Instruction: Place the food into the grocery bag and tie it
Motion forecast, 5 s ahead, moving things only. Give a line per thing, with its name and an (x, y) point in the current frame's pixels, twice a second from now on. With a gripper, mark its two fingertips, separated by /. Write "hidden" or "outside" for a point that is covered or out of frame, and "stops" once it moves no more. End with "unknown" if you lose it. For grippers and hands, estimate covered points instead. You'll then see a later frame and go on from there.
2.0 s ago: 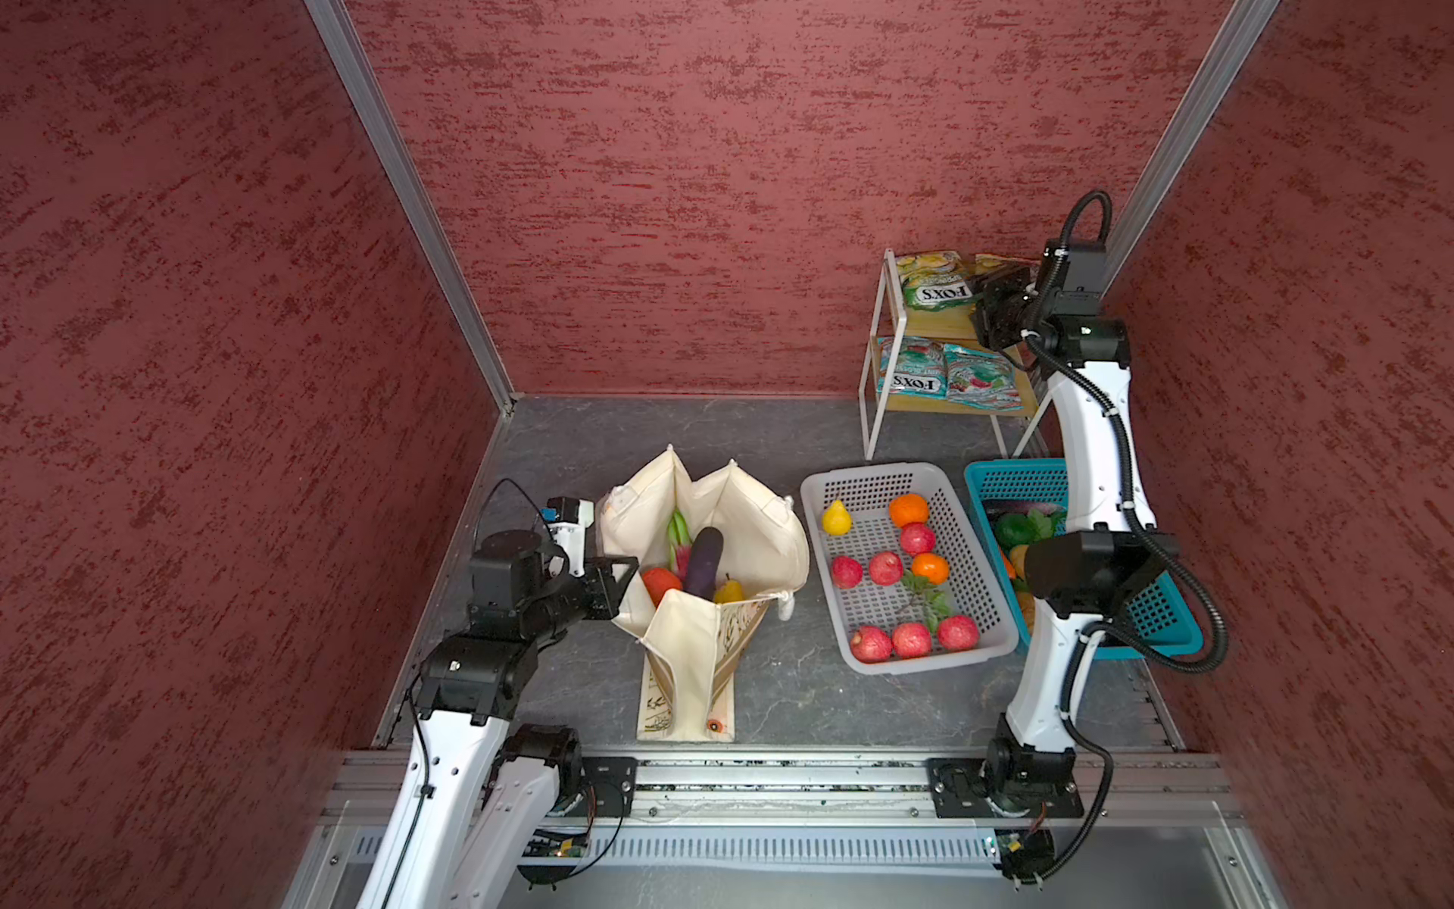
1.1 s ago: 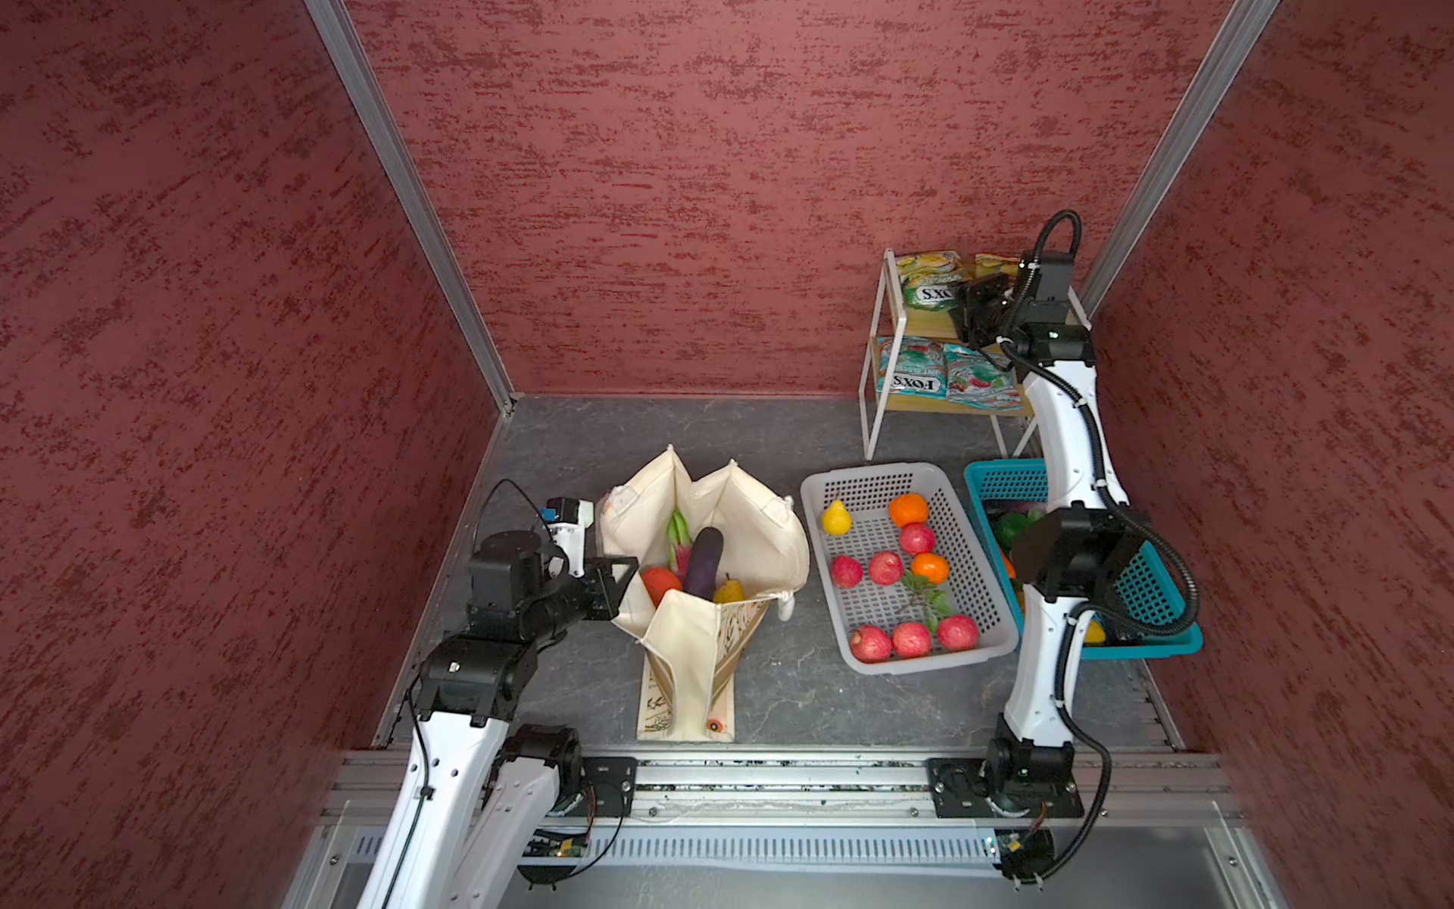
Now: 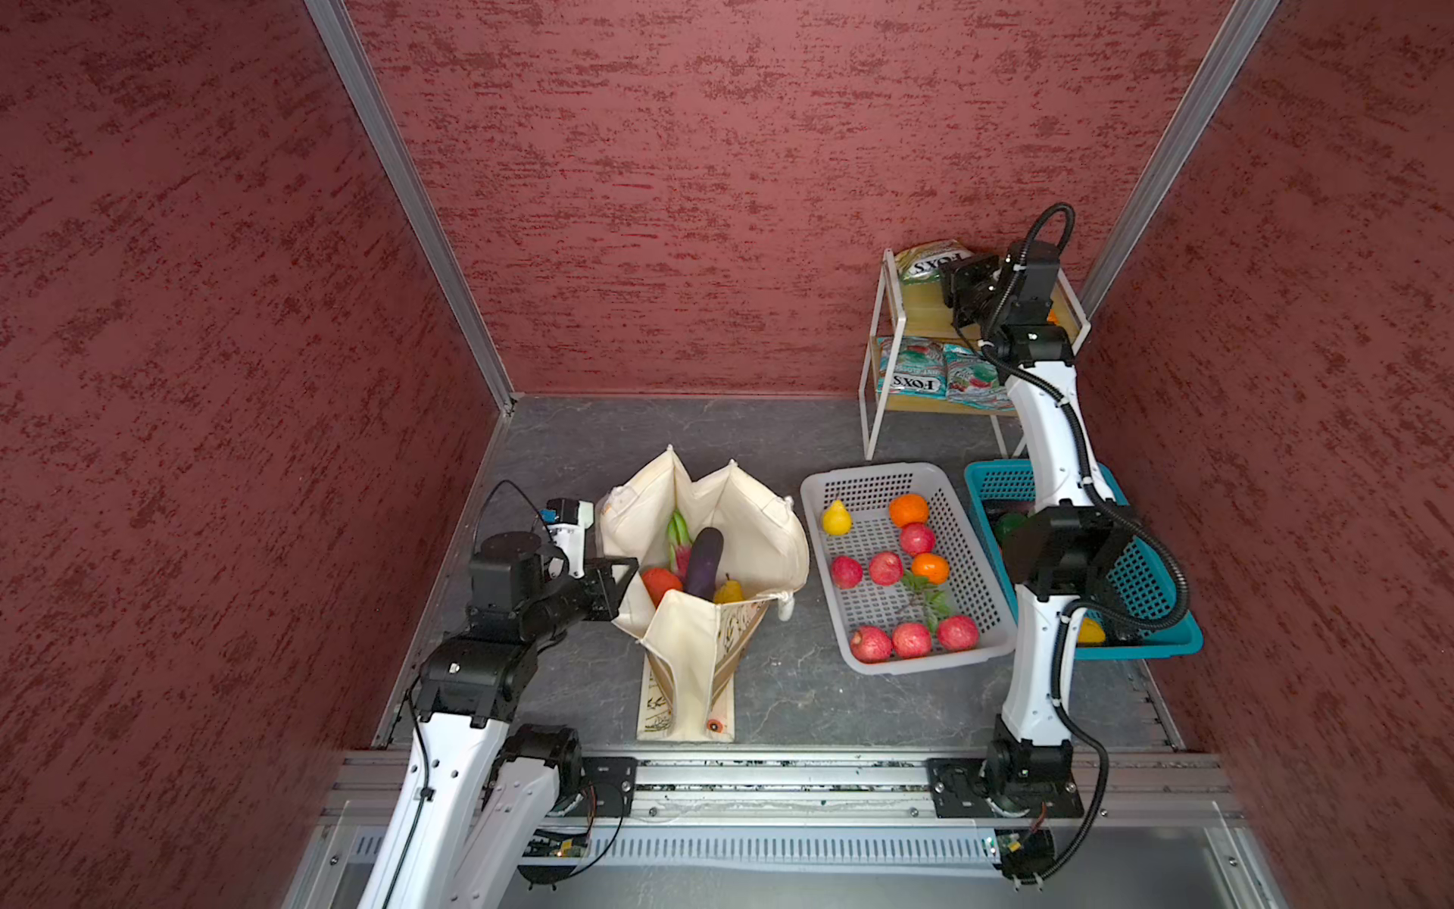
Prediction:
green Fox's candy packet: (934, 264) (950, 250) (945, 223) (825, 335) (759, 433) (698, 521) (672, 541) (670, 539) stops
robot's right gripper: (943, 263)/(943, 263) (960, 214)/(960, 214) (950, 185)/(950, 185) (823, 347)/(823, 347) (742, 469)/(742, 469) (680, 519)/(680, 519) (660, 540)/(660, 540) (661, 544)/(664, 543) (655, 532)/(686, 521) (691, 496)/(727, 482) (838, 397)/(887, 392)

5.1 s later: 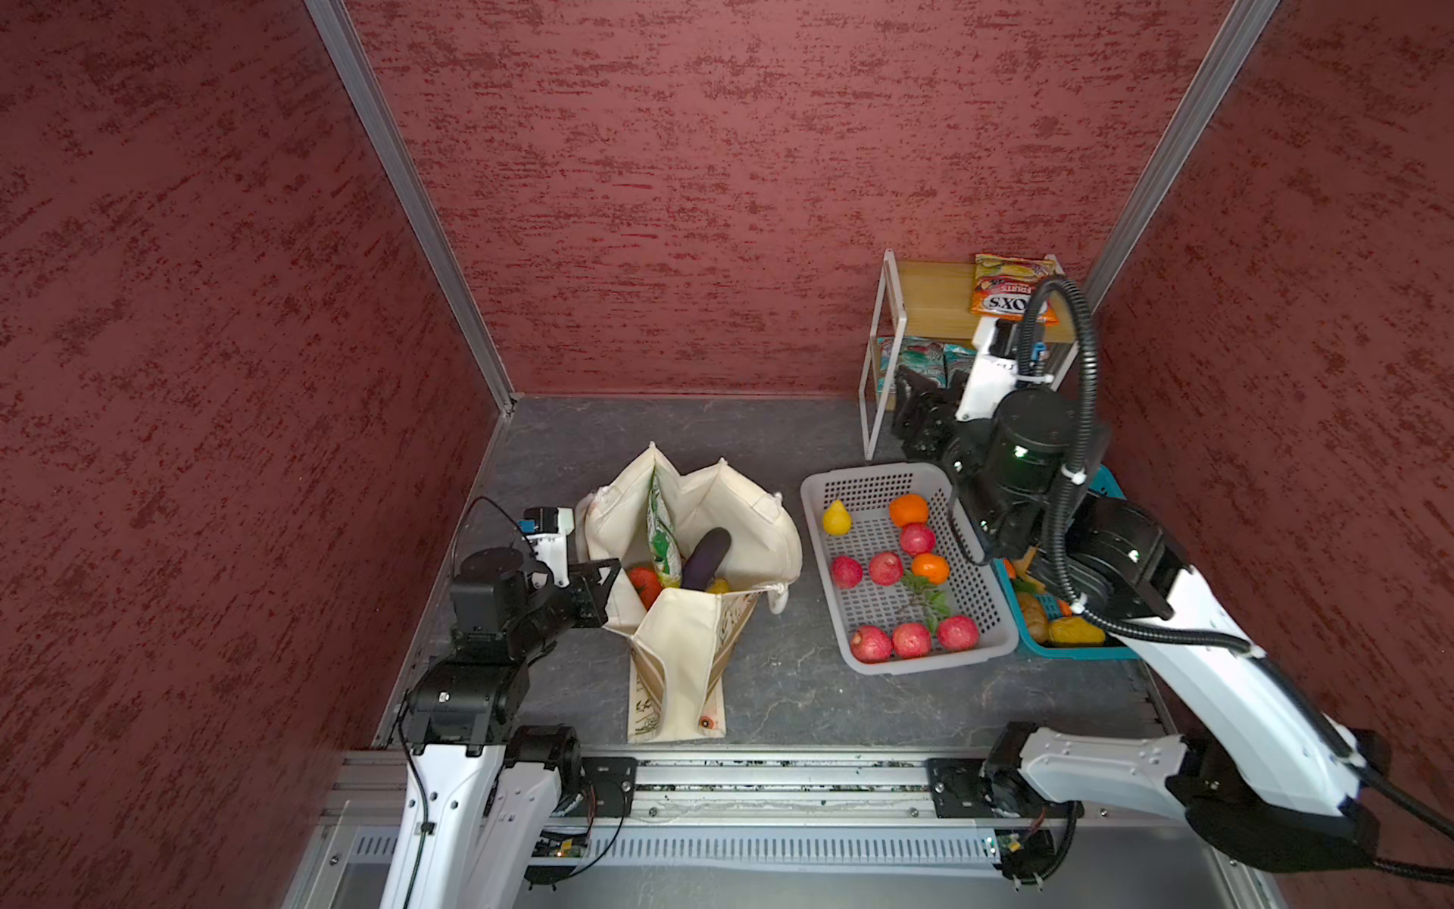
orange Fox's candy packet: (1013, 289) (1013, 289) (1013, 289) (1013, 289) (1013, 289) (1009, 287) (1004, 284) (1028, 296) (971, 347) (871, 419) (763, 491)
robot's right gripper: (898, 372)/(949, 376) (1028, 302)/(1078, 328) (1046, 280)/(1080, 312) (1035, 301)/(1061, 332) (1046, 299)/(1067, 328) (1043, 297)/(1058, 322) (1041, 308)/(1041, 308) (1065, 263)/(1065, 263) (1010, 268)/(1010, 268) (891, 358)/(892, 358) (757, 448)/(757, 448)

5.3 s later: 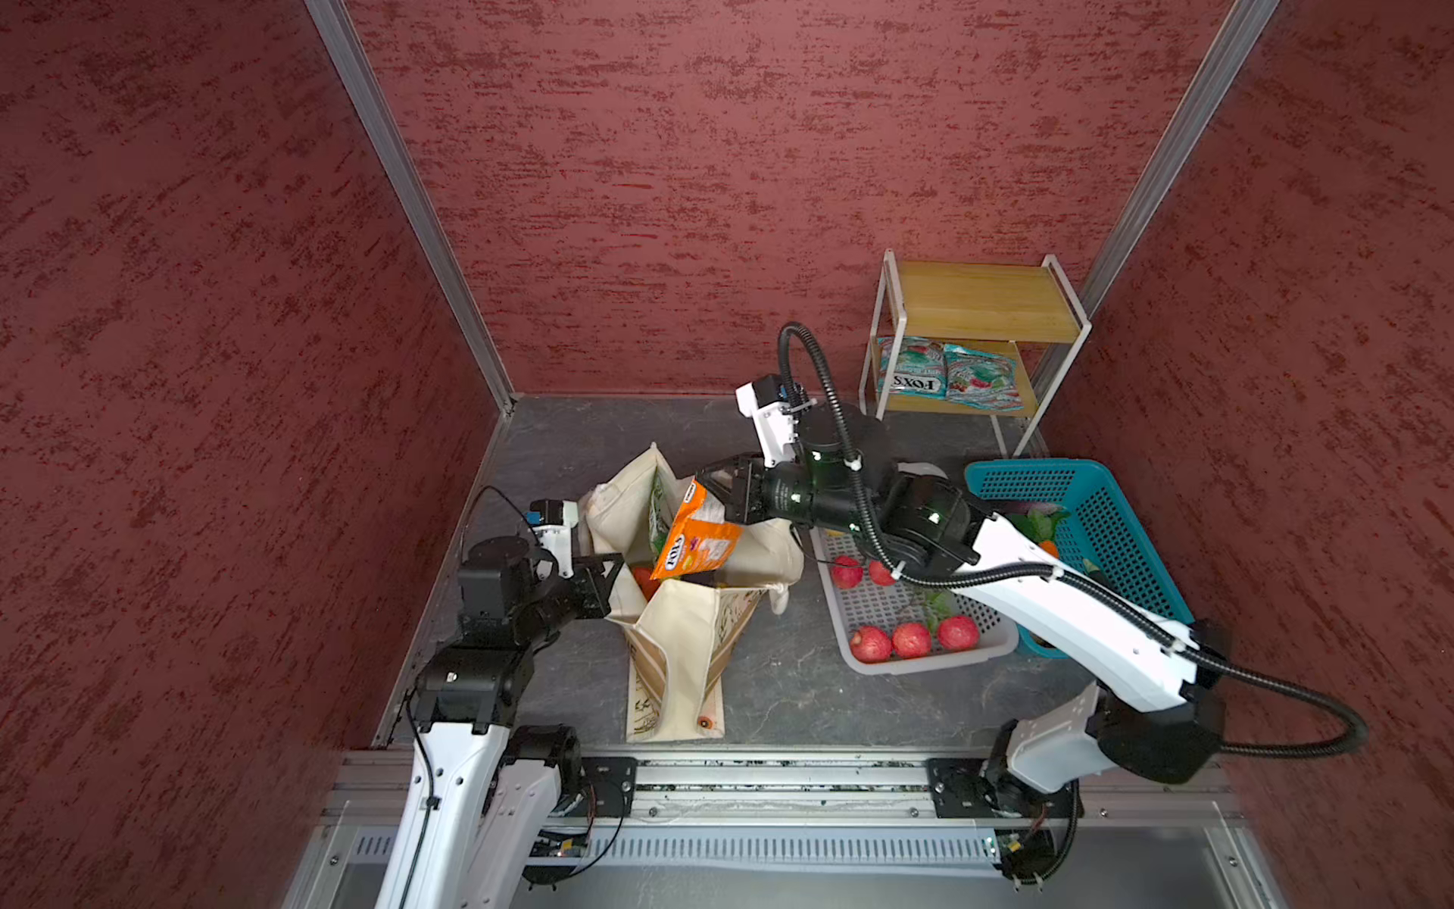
cream canvas grocery bag: (686, 579) (686, 579) (686, 579) (686, 579) (686, 579) (685, 579) (681, 563) (688, 506) (721, 540) stops
green Fox's candy packet: (663, 532) (663, 532) (663, 532) (665, 534) (666, 534) (665, 534) (661, 517) (661, 464) (693, 495) stops
orange Fox's candy packet: (697, 534) (686, 534) (689, 545) (704, 550) (708, 543) (706, 543) (700, 528) (699, 482) (732, 510) (724, 504) (721, 504)
robot's left gripper: (621, 558)/(621, 558) (621, 558)/(621, 558) (621, 558)/(621, 558) (620, 558)/(620, 558) (620, 558)/(620, 558) (620, 558)/(620, 558) (614, 557)/(614, 557) (634, 484)/(634, 484) (658, 511)/(658, 511) stops
robot's right gripper: (695, 476)/(695, 476) (685, 481)/(685, 481) (688, 495)/(688, 495) (682, 518)/(703, 513) (738, 477)/(776, 472) (791, 550)/(829, 549) (764, 528)/(764, 528) (762, 468)/(762, 468) (787, 491)/(787, 491) (794, 489)/(795, 489) (803, 492)/(804, 491)

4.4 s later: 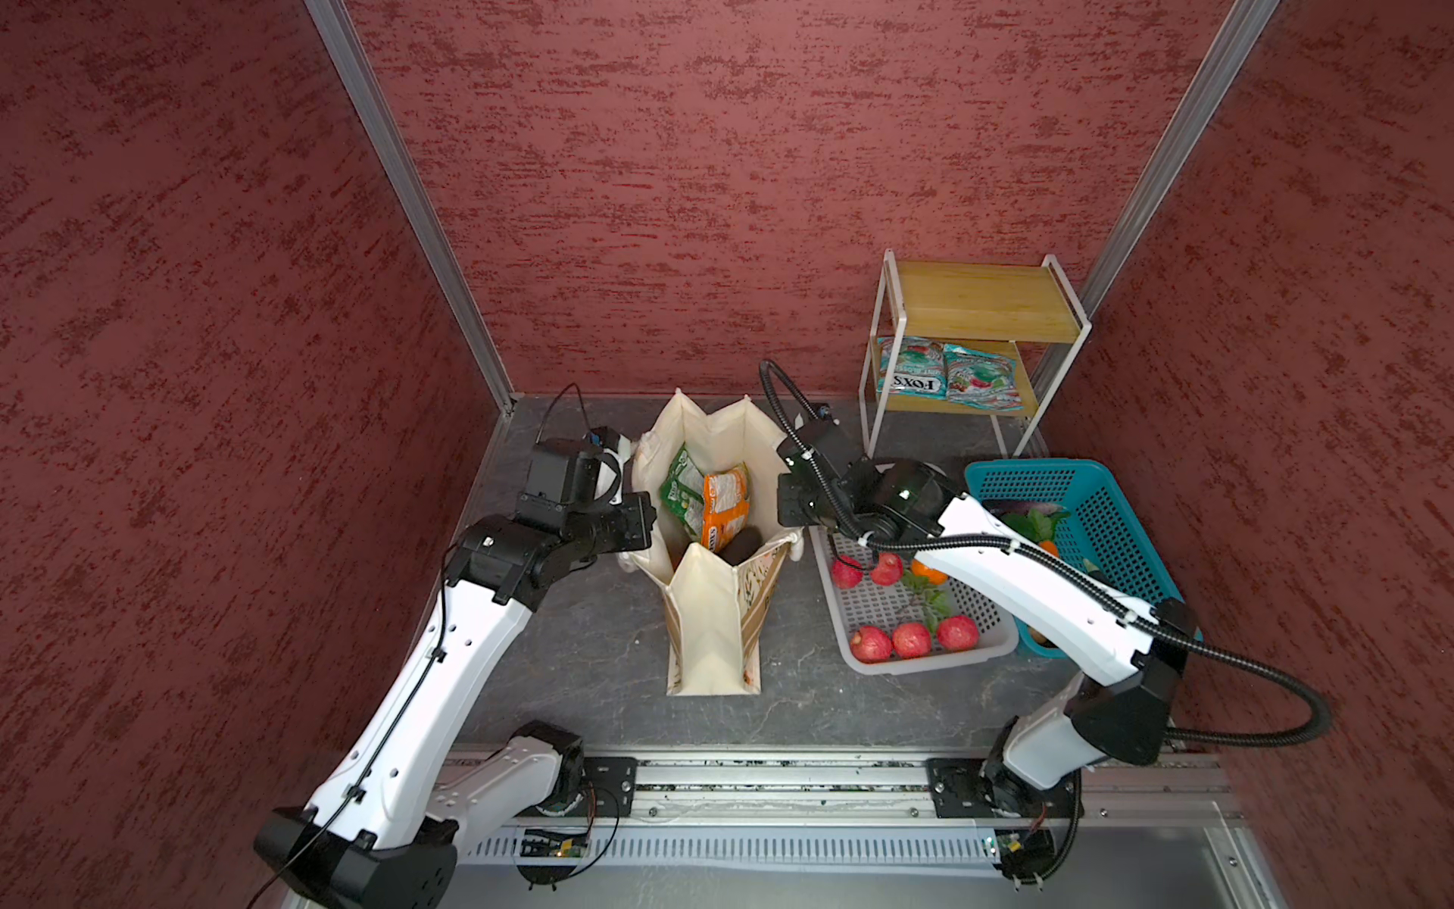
robot's left gripper: (652, 513)/(652, 513) (654, 515)/(654, 515) (640, 519)/(666, 516) (563, 505)/(605, 496) (578, 563)/(606, 542) (600, 560)/(624, 539) (618, 548)/(637, 531) (624, 545)/(636, 535) (620, 537)/(621, 536) (584, 537)/(585, 535) (584, 538)/(585, 536)
robot's right gripper: (792, 489)/(793, 489) (801, 495)/(802, 495) (805, 489)/(806, 489) (806, 488)/(807, 488) (804, 489)/(805, 489) (802, 490)/(803, 490) (800, 490)/(802, 490) (800, 490)/(802, 490) (795, 487)/(801, 486) (822, 437)/(854, 441) (838, 508)/(860, 521)

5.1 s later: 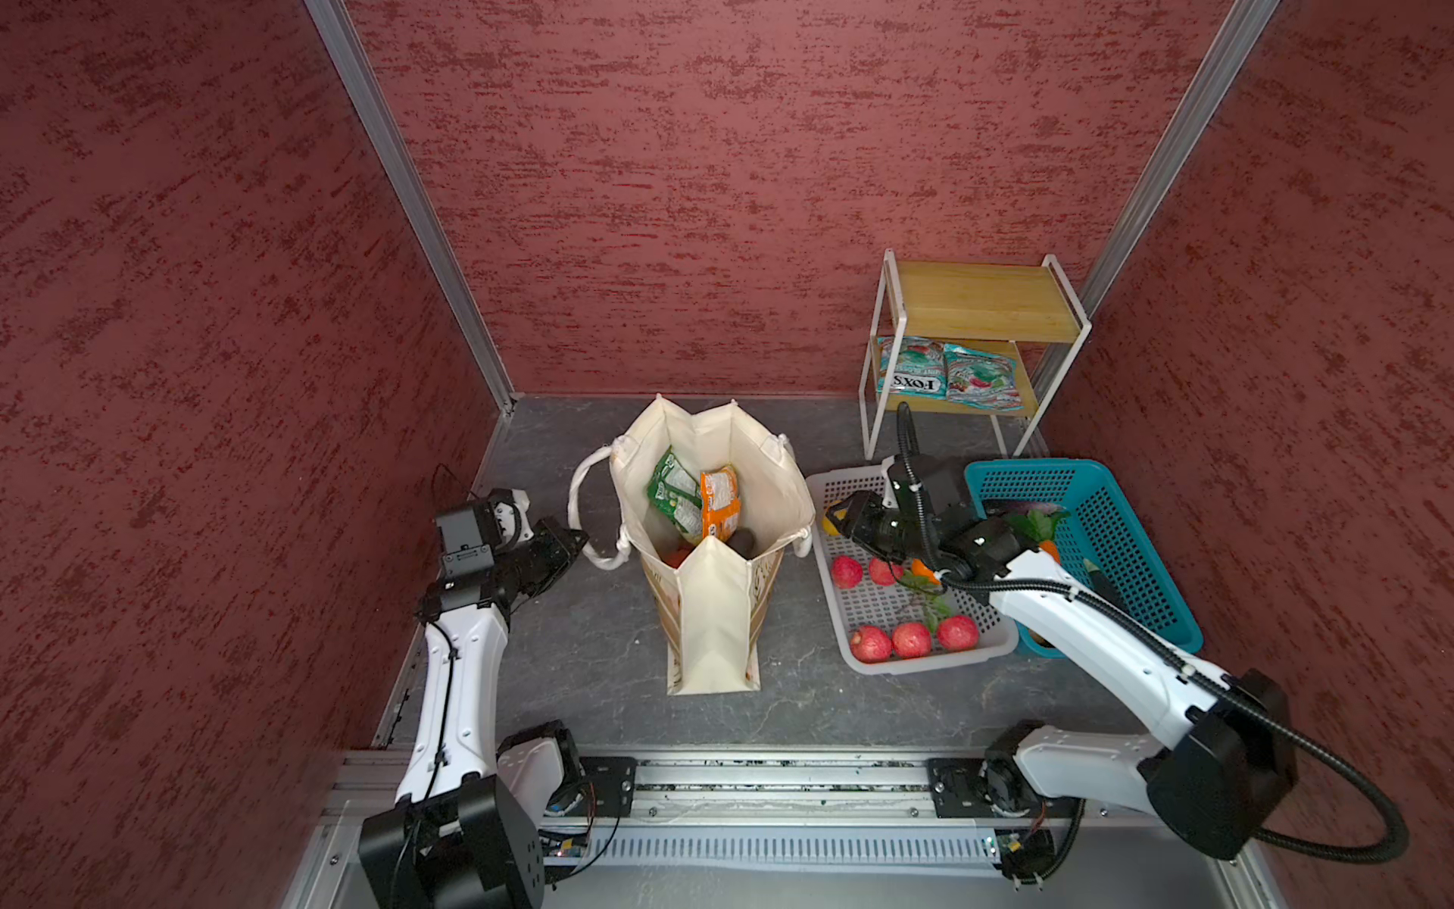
robot's left gripper: (584, 538)/(585, 536) (584, 538)/(585, 537) (584, 538)/(585, 537) (585, 538)/(586, 537) (582, 538)/(583, 536) (567, 496)/(569, 495) (612, 442)/(613, 441) (649, 412)/(650, 411) (699, 419)/(701, 419) (698, 437)/(700, 437) (688, 457)/(710, 452)
robot's right gripper: (826, 514)/(846, 527) (793, 513)/(809, 529) (780, 525)/(795, 541) (786, 530)/(789, 534) (825, 502)/(827, 504) (828, 484)/(830, 485) (800, 427)/(802, 428) (719, 440)/(721, 439) (679, 461)/(681, 460) (679, 430)/(681, 430) (680, 410)/(683, 409)

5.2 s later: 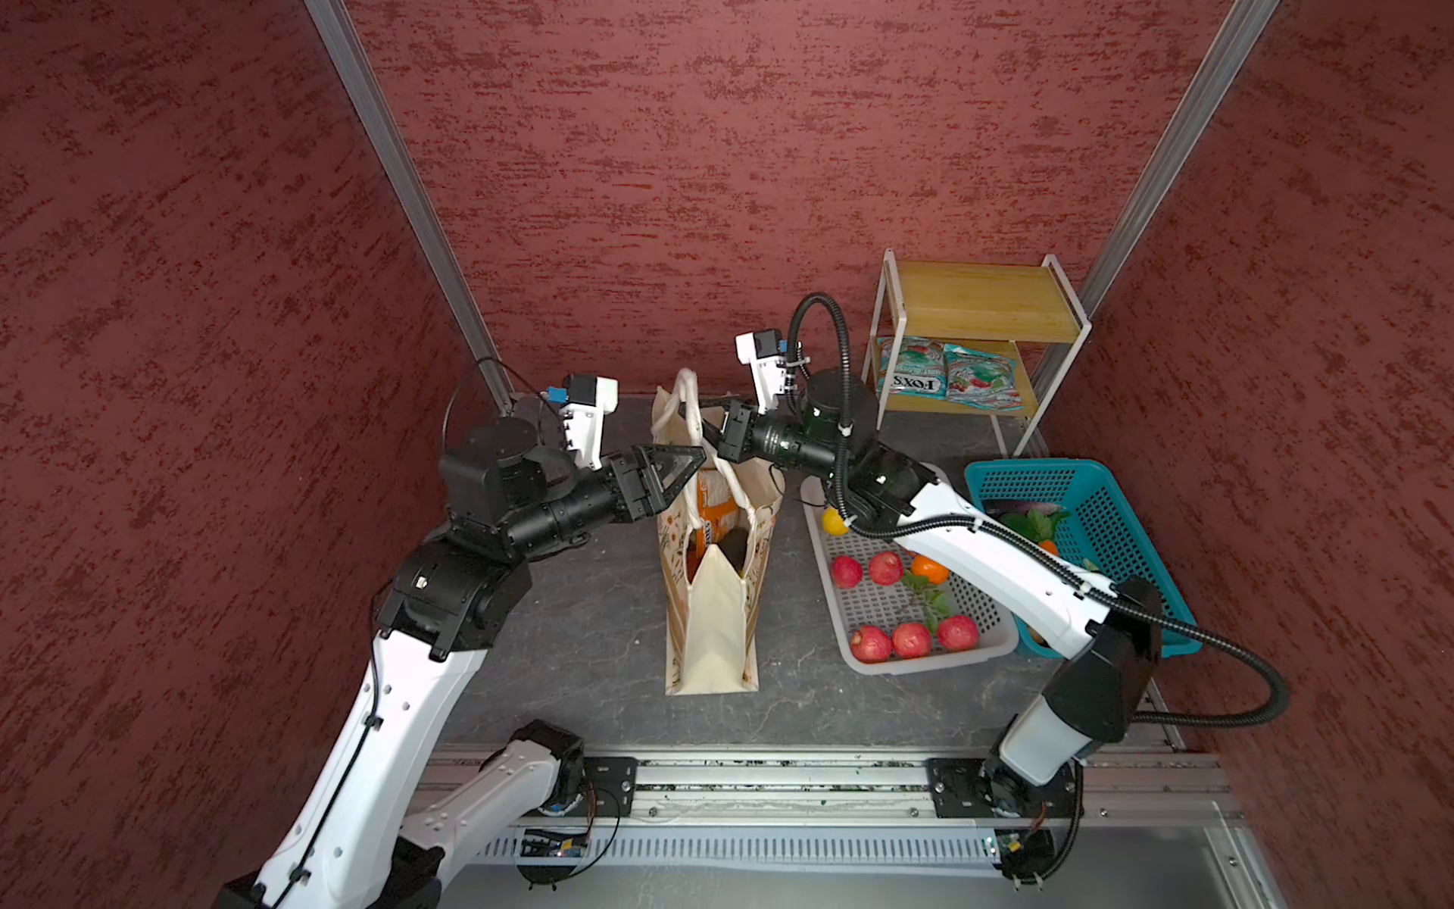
robot's left gripper: (673, 459)/(700, 454) (645, 448)/(658, 437) (663, 433)/(675, 422) (674, 423)/(686, 412) (685, 431)/(694, 423) (684, 421)/(686, 420) (674, 434)/(676, 433) (692, 411)/(693, 411) (707, 407)/(709, 406) (711, 428)/(712, 427) (730, 426)/(732, 425)
robot's right gripper: (681, 407)/(683, 407) (676, 413)/(678, 413) (666, 434)/(668, 434) (667, 454)/(669, 453) (665, 457)/(667, 456) (666, 459)/(677, 454) (713, 453)/(727, 447) (736, 452)/(738, 450) (705, 478)/(706, 475) (705, 482)/(706, 478) (700, 489)/(702, 477)

